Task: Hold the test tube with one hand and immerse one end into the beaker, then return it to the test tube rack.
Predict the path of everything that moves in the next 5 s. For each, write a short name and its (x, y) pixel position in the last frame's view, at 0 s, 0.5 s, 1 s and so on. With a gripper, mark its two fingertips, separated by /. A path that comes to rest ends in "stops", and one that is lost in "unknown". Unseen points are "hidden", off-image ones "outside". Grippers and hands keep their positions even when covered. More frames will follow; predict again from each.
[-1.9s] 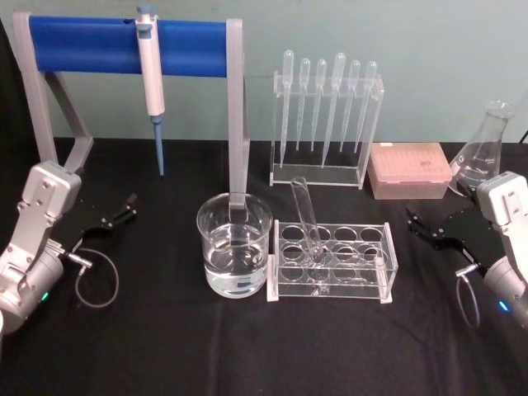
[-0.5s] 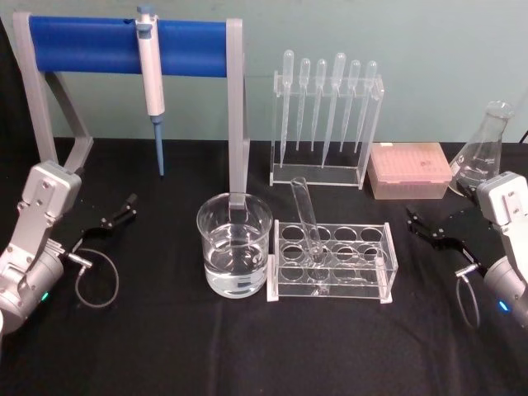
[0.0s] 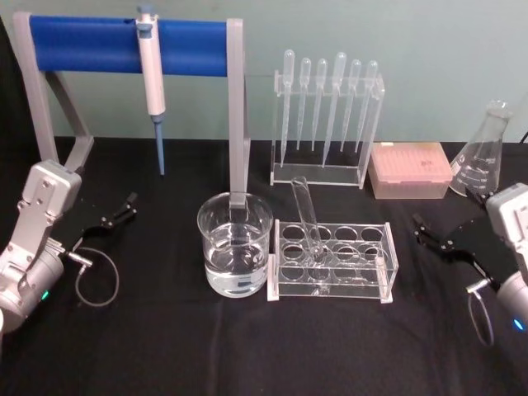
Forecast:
clear glass test tube: (310, 233) (310, 233) (310, 233) (310, 233) (312, 229) (323, 207) (333, 183) (335, 179) stops
robot's right gripper: (417, 222)/(466, 194) (354, 243)/(398, 204) (297, 237)/(332, 196) (287, 228)/(315, 193) (291, 221)/(304, 204) (302, 194)/(311, 185) (320, 158)/(330, 150) stops

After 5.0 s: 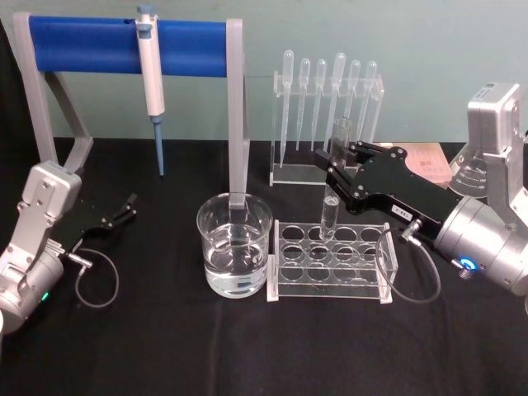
clear glass test tube: (335, 179) (335, 179) (335, 179) (335, 179) (335, 179) (287, 146) (234, 158) (236, 196) (237, 214) stops
robot's right gripper: (320, 160)/(329, 151) (320, 160)/(329, 151) (320, 160)/(329, 151) (320, 160)/(329, 151) (320, 160)/(329, 151) (274, 128)/(284, 117) (215, 140)/(224, 129) (218, 182)/(227, 172) (222, 200)/(230, 191) stops

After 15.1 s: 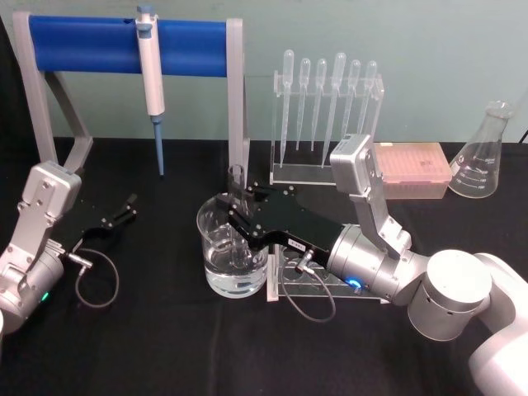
clear glass test tube: (238, 218) (258, 185) (279, 153) (319, 154) (336, 196) (330, 203) (324, 212) (319, 223) (316, 231) (311, 234) (310, 234)
robot's right gripper: (221, 203)/(230, 194) (221, 199)/(230, 190) (234, 131)/(244, 120) (309, 136)/(320, 126) (324, 181)/(334, 172) (315, 183)/(326, 175) (313, 192)/(323, 183) (305, 205)/(314, 197) (300, 215)/(308, 206) (307, 240)/(334, 216) (401, 246)/(450, 224)

